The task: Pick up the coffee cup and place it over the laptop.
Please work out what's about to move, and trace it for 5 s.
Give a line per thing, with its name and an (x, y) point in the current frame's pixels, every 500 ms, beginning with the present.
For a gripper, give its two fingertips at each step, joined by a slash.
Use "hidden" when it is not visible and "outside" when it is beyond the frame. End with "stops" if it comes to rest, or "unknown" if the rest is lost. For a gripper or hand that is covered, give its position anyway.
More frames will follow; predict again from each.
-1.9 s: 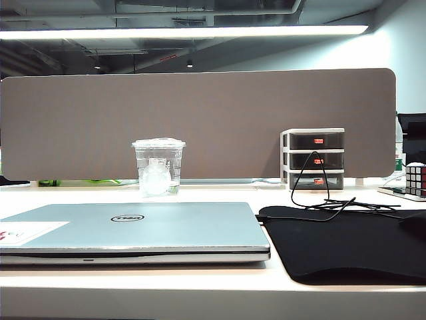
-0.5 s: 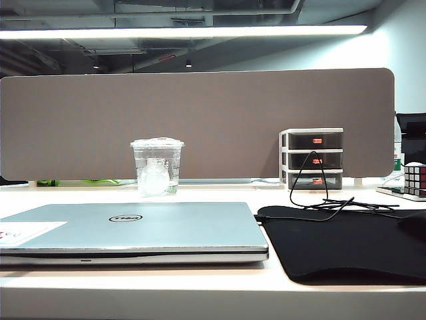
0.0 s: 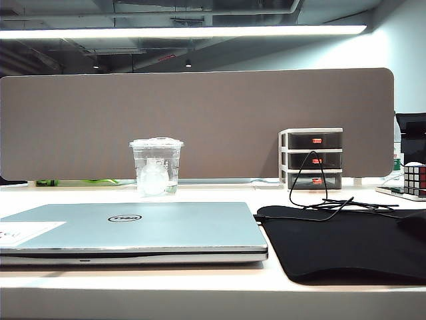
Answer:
robot's left gripper: outside outside outside/(16, 5) (64, 110)/(88, 94) (104, 148)/(121, 139) (98, 160)/(122, 158) (122, 169)/(136, 168) (147, 166)/(156, 165) (159, 167)/(169, 167) (161, 168)/(164, 168) (161, 152)/(165, 153)

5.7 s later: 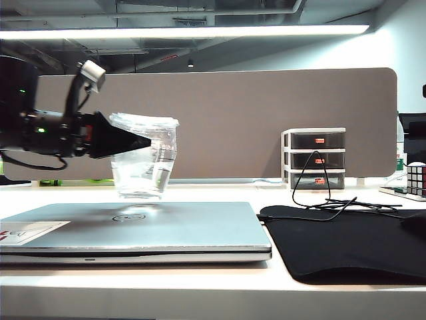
clear plastic lidded cup: (143, 155) (135, 165) (132, 169) stops
robot's left gripper: (147, 142)/(150, 141) (136, 151)/(138, 149) (129, 159)/(134, 155) (84, 155)/(91, 151) (35, 102)/(47, 93) outside/(0, 64) (12, 78)/(14, 77) outside outside outside outside

